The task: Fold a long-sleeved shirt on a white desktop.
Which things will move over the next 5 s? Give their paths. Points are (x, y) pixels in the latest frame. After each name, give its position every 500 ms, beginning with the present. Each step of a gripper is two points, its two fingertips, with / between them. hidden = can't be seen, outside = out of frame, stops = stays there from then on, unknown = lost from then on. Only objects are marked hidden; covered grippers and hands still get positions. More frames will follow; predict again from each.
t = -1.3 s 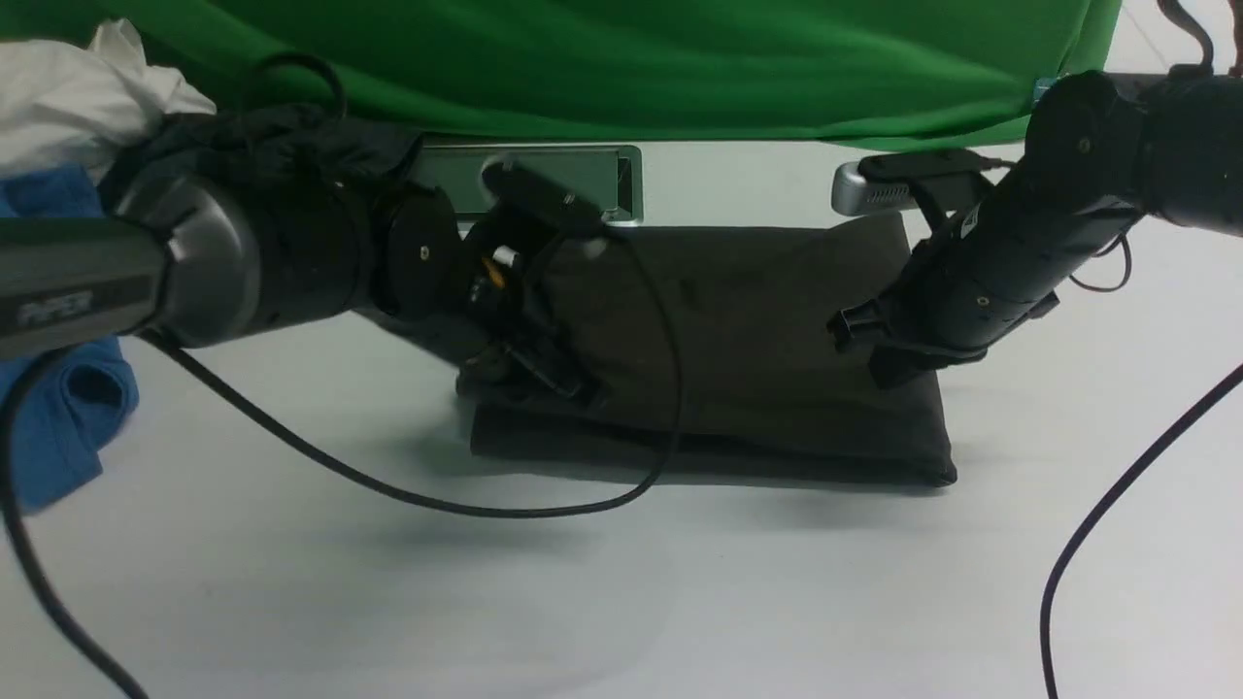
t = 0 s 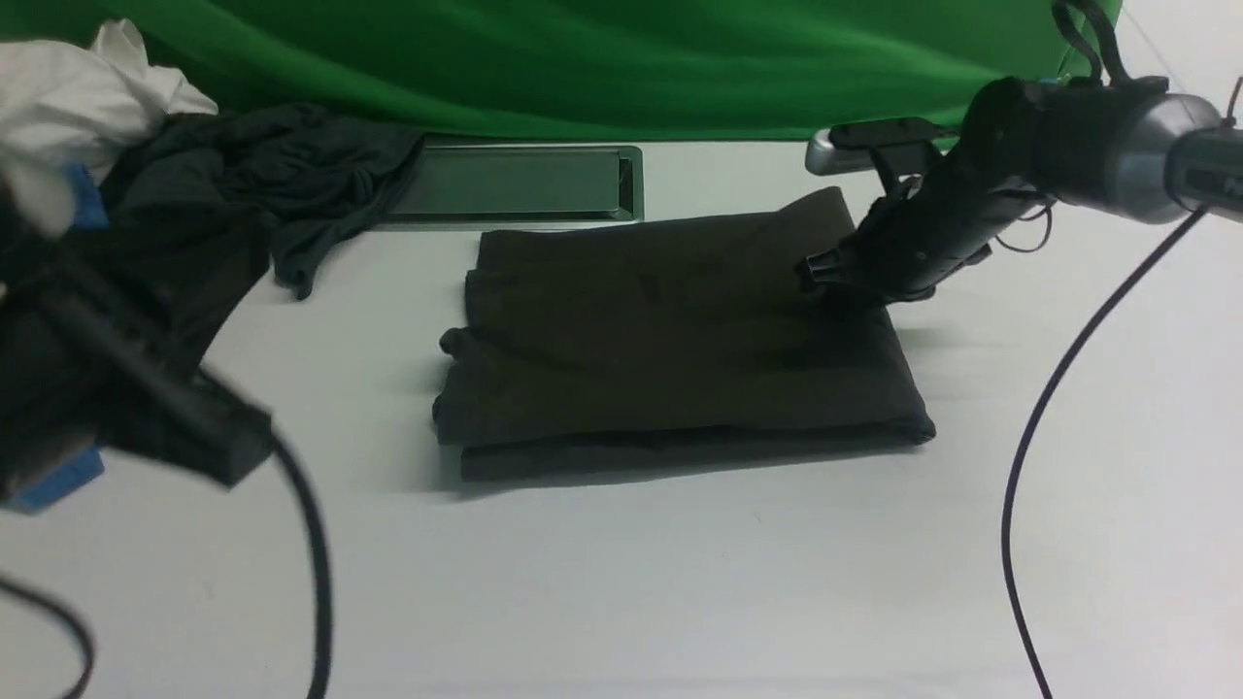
robot's left gripper: (249, 245)/(252, 247) (126, 360)/(130, 362) (130, 402)/(134, 405) (129, 401)/(133, 403) (129, 401)/(133, 403) (127, 400)/(132, 402) (127, 400)/(132, 402) (127, 400)/(132, 402) (83, 402)/(89, 404) (75, 591)/(80, 592) (79, 592)/(83, 592)
robot's right gripper: (825, 314)/(844, 311) (1037, 214)/(1052, 212) outside outside outside outside outside outside outside stops

